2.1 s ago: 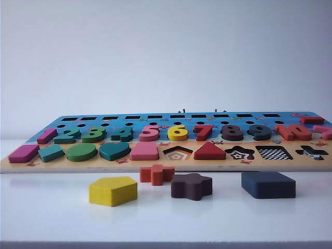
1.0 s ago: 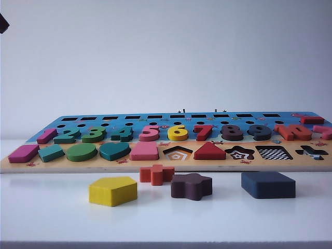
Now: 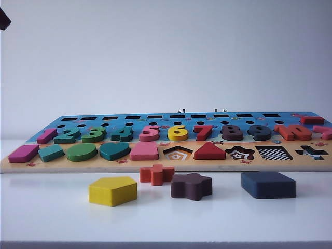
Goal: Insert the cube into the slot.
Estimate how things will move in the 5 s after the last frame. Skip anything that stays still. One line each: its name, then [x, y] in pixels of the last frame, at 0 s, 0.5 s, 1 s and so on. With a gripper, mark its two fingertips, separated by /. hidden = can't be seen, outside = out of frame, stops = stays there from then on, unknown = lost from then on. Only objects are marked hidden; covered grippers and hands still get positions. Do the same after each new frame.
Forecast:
robot's right gripper: outside outside [252, 95]/[316, 119] [239, 115]/[305, 134] [229, 149]/[290, 162] [230, 164]/[291, 175] [233, 169]/[291, 179] [237, 172]/[288, 180] [240, 177]/[290, 184] [245, 182]/[287, 186] [248, 181]/[283, 185]

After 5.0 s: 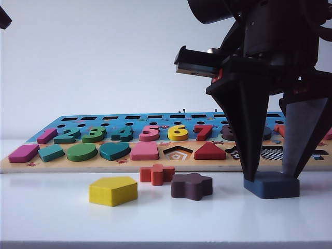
dark blue square block: [272, 185] [245, 146] [260, 138] [269, 135] [274, 136] [275, 137] [272, 139] [273, 147] stops
robot's right gripper: [248, 181]/[283, 185] [221, 146]/[251, 153] [248, 135]/[275, 138] [256, 133]/[282, 135] [260, 134]/[285, 136] [262, 136]/[287, 137] [258, 138]/[283, 140] [258, 146]/[284, 148] [261, 147]/[287, 148] [260, 147]/[286, 149] [257, 148]/[287, 150]

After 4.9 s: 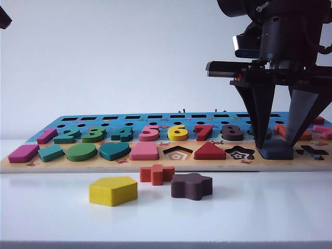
robot's left gripper: [11, 27]/[11, 27] [11, 27]/[11, 27] [11, 27]/[11, 27] [11, 27]/[11, 27] [12, 15]/[12, 15] [12, 13]/[12, 13] [11, 20]/[11, 20] [9, 20]/[9, 20] outside outside outside
robot's right gripper: [259, 149]/[285, 150] [247, 136]/[289, 139] [266, 20]/[281, 27] outside outside outside [307, 38]/[308, 38] outside outside outside outside

